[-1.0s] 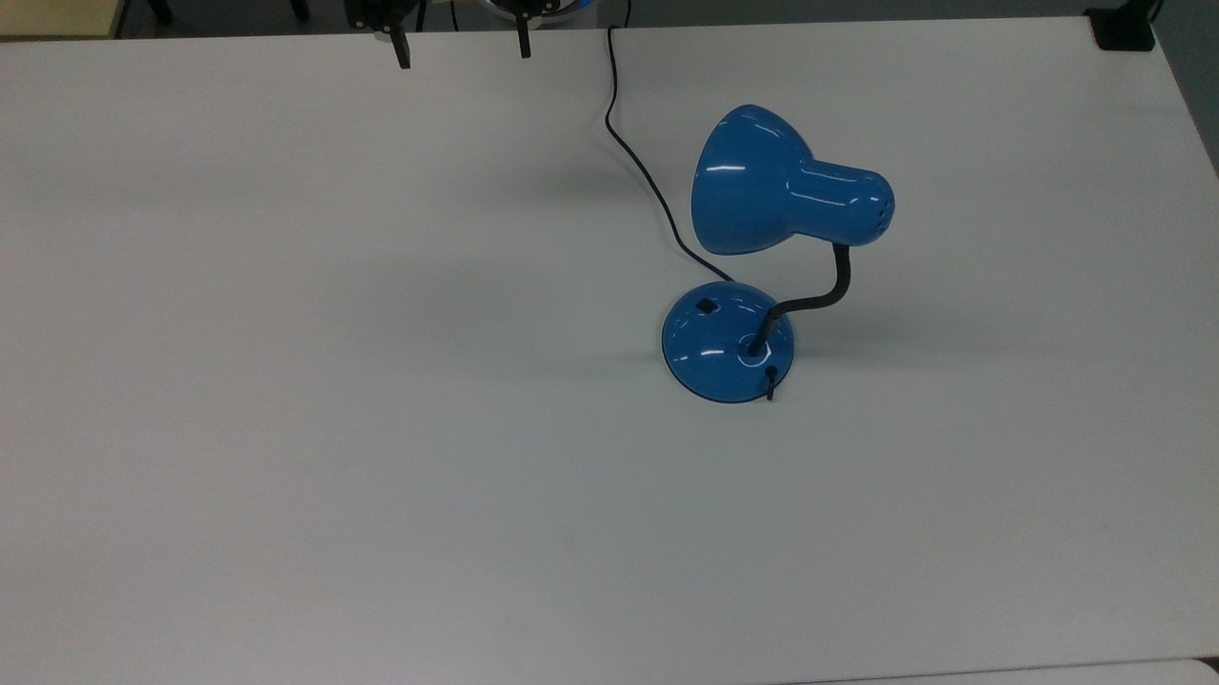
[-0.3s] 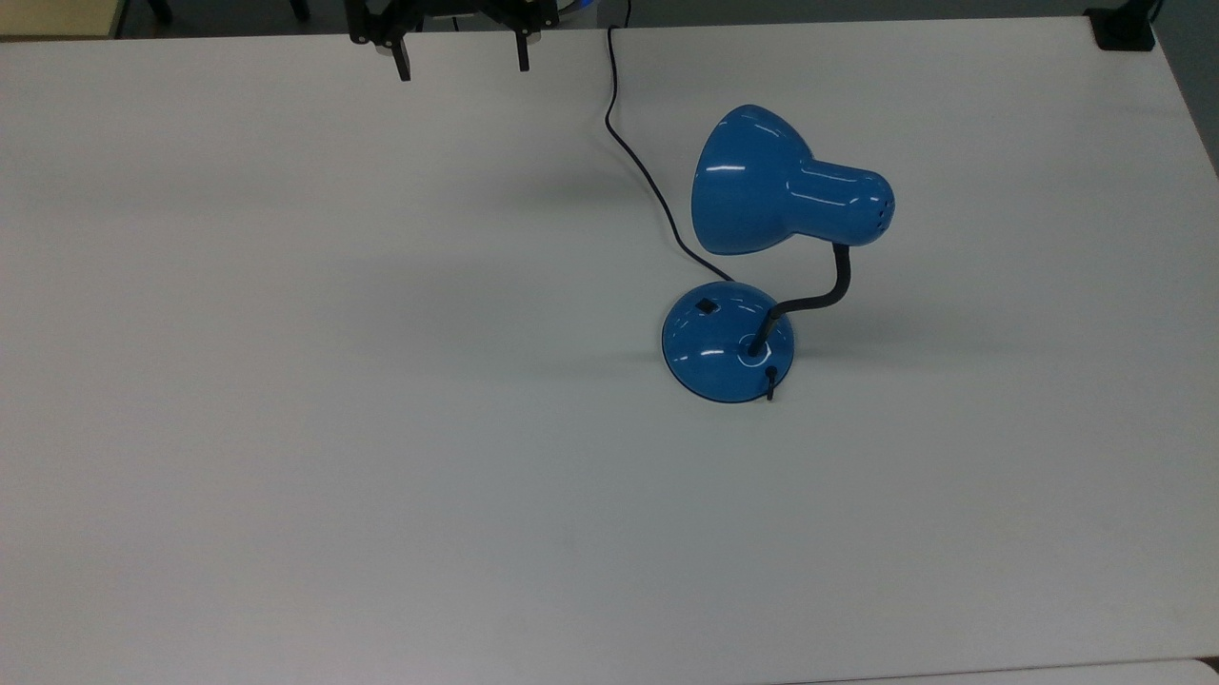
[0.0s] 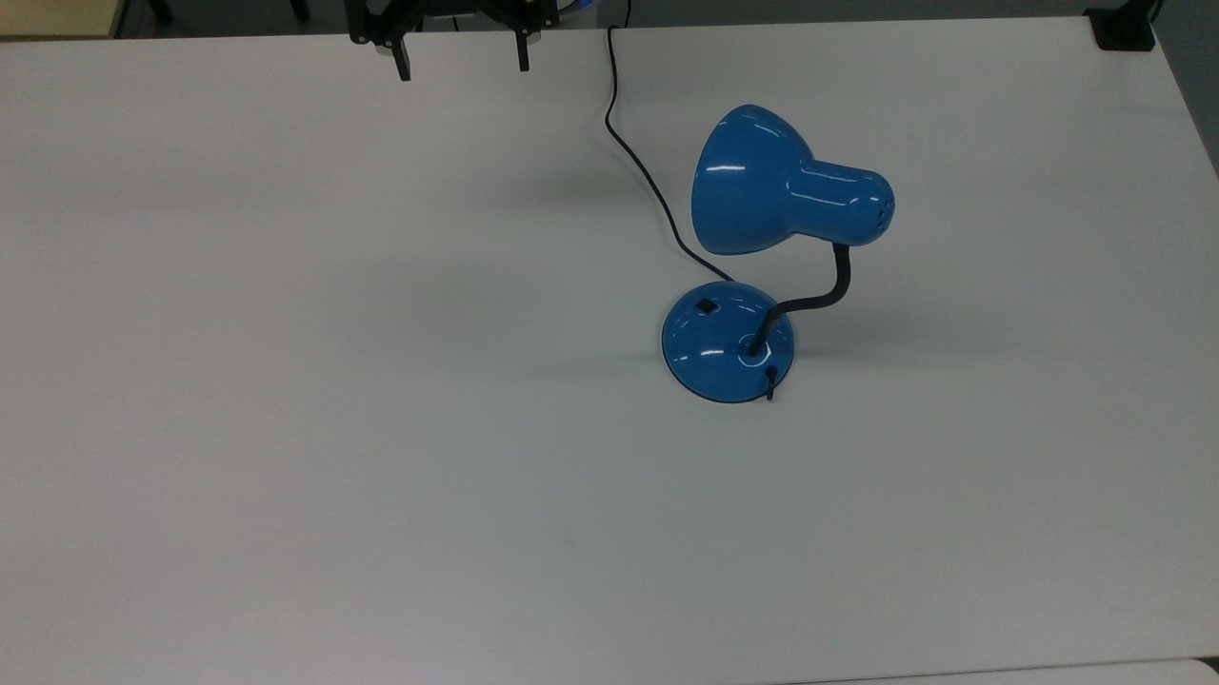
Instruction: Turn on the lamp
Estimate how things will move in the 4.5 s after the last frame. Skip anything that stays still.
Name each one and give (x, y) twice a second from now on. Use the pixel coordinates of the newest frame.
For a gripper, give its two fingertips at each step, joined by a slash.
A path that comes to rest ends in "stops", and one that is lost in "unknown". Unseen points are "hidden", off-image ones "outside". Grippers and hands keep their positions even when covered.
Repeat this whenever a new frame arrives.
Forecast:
robot gripper: (406, 78)/(524, 68) (426, 95)/(536, 68) (529, 135)/(580, 119) (635, 200)/(640, 199) (665, 260)/(672, 260) (687, 297)/(694, 297) (702, 308)/(708, 308) (709, 312)/(714, 312) (706, 304)/(712, 304) (661, 213)/(668, 213)

